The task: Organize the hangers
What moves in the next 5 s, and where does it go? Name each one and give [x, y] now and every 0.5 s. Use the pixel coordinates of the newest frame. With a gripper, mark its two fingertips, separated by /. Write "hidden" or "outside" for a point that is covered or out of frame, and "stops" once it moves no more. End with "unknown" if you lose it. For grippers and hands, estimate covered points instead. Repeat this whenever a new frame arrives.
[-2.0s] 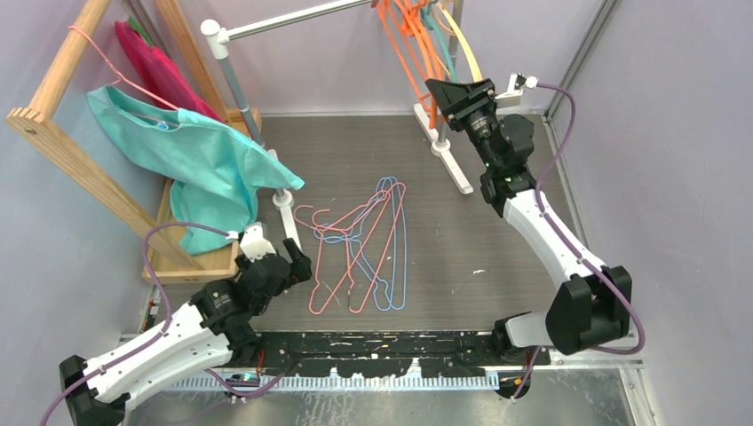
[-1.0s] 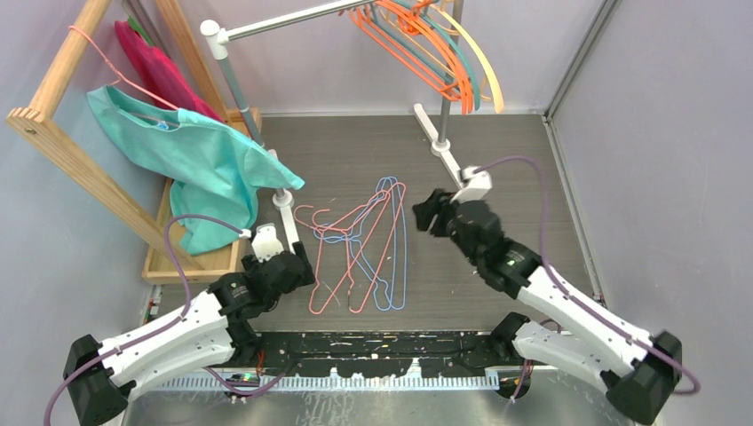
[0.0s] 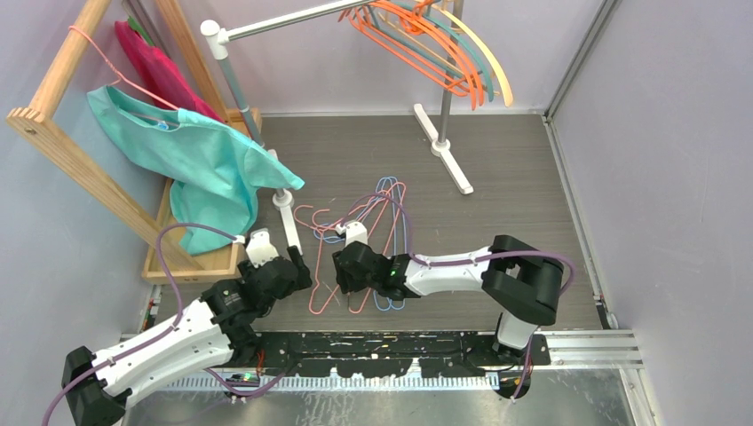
pink wire hanger: [364, 242] [360, 242] [354, 180] [346, 122] [322, 79] [342, 76] [336, 76] stops
robot's left gripper: [274, 279]/[306, 269] [274, 280]/[306, 270] [273, 281]/[305, 271] [273, 281]/[305, 271] [273, 281]/[305, 271] [271, 281]/[304, 271] [272, 282]/[305, 273] [267, 278]/[301, 267] [259, 281]/[292, 268] stops
robot's right gripper: [339, 278]/[351, 273] [345, 278]/[348, 277] [343, 251]/[345, 251] [332, 159]/[333, 159] [316, 126]/[317, 125] [331, 110]/[333, 111] [361, 135]/[378, 136] [344, 242]/[363, 237] [307, 256]/[323, 250] [315, 255]/[327, 251] [329, 251]/[330, 251]

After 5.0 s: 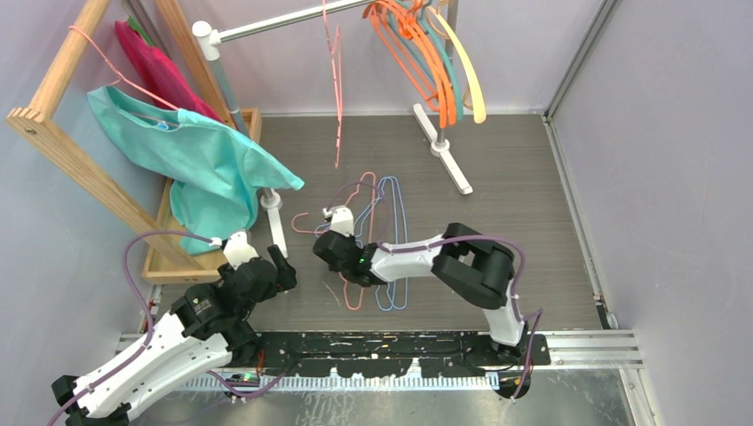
pink wire hanger: [347, 238] [356, 218] [338, 217] [328, 189] [293, 134] [285, 106] [281, 94] [299, 79] [309, 85] [309, 85] [299, 81]
robot's right gripper: [336, 252]/[336, 252] [349, 229]/[349, 229] [331, 225]/[332, 225] [321, 199]/[321, 199] [291, 153]/[291, 153] [277, 120]/[278, 121] [275, 107]/[275, 107] [292, 87]/[292, 87] [307, 97]/[309, 99] [346, 133]/[359, 134] [358, 250]/[376, 243]

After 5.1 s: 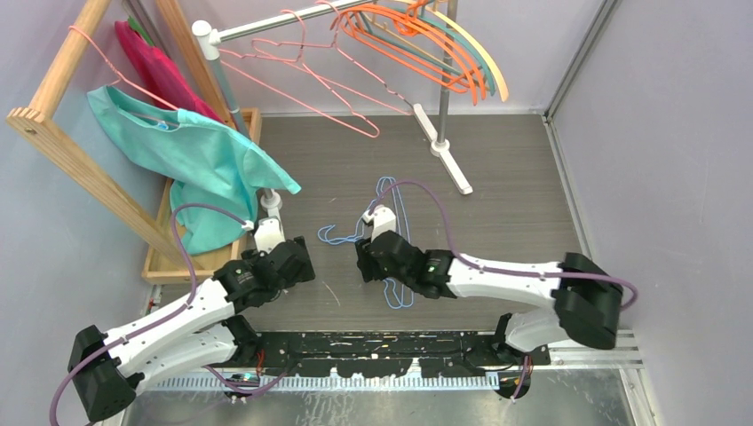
pink wire hanger: [296, 80] [309, 87] [309, 89] stops
blue wire hanger: [375, 242] [375, 242] [375, 242] [376, 240] [375, 239] [365, 254] [365, 254] [364, 252] [370, 229] [364, 197] [352, 162]
robot's right gripper: [360, 262]/[377, 254] [368, 258]/[380, 252] [368, 259]/[376, 256] [380, 257]/[380, 257] [374, 243]/[374, 243] [370, 259]/[382, 255] [351, 270]/[360, 265] [346, 265]/[347, 265] [364, 248]/[364, 248] [346, 226]/[347, 226] [338, 183]/[338, 183]

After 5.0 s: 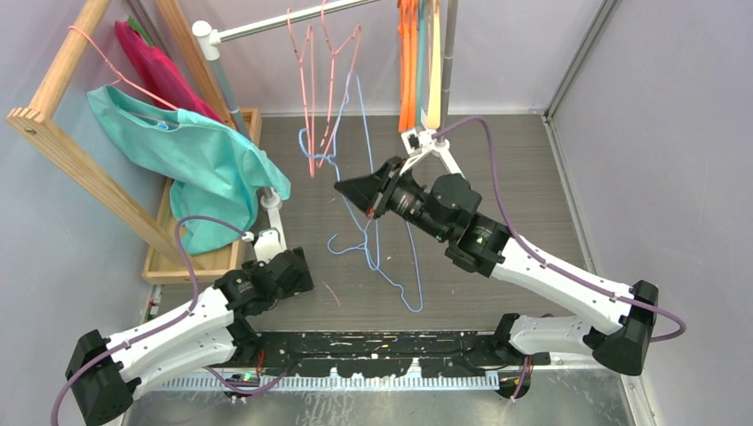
blue wire hanger: [352, 165] [353, 102] [350, 75] [352, 68] [348, 75] stops
blue wire hanger: [385, 246] [385, 246] [385, 246] [385, 246] [385, 246] [385, 246] [385, 246] [385, 246] [385, 246] [391, 244] [399, 234]
robot's right gripper: [338, 182]/[338, 182] [340, 104]/[341, 104] [340, 64]/[340, 64] [338, 64]/[338, 64] [338, 74]/[341, 76] [362, 98]/[376, 98] [358, 252]/[374, 242] [371, 268]/[386, 258] [372, 270]/[385, 261] [376, 267]/[376, 267] [394, 239]/[394, 239]

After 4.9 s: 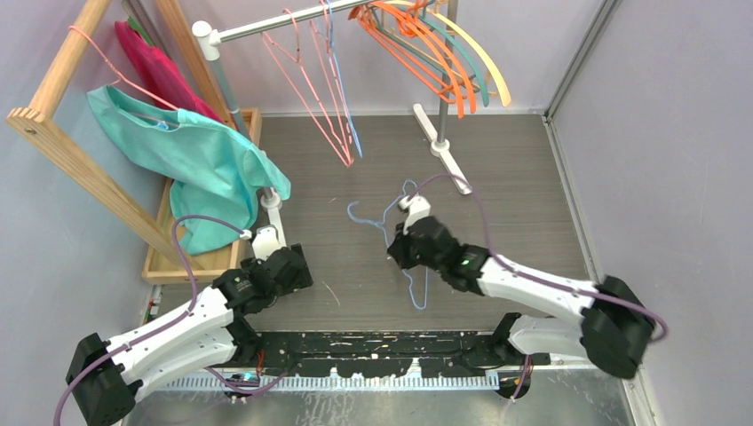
blue wire hanger: [400, 240] [400, 219] [406, 212] [426, 209] [414, 186] [395, 122] [380, 86] [371, 68] [358, 72] [350, 75] [344, 76]
robot's right gripper: [390, 250]/[391, 250] [389, 225]/[390, 225] [397, 219]/[397, 219] [422, 224]/[422, 223] [408, 198]/[408, 198] [388, 130]/[388, 130] [370, 86]/[370, 86] [368, 63]/[369, 63] [360, 81]/[364, 83] [380, 119]/[402, 117] [381, 239]/[410, 229]

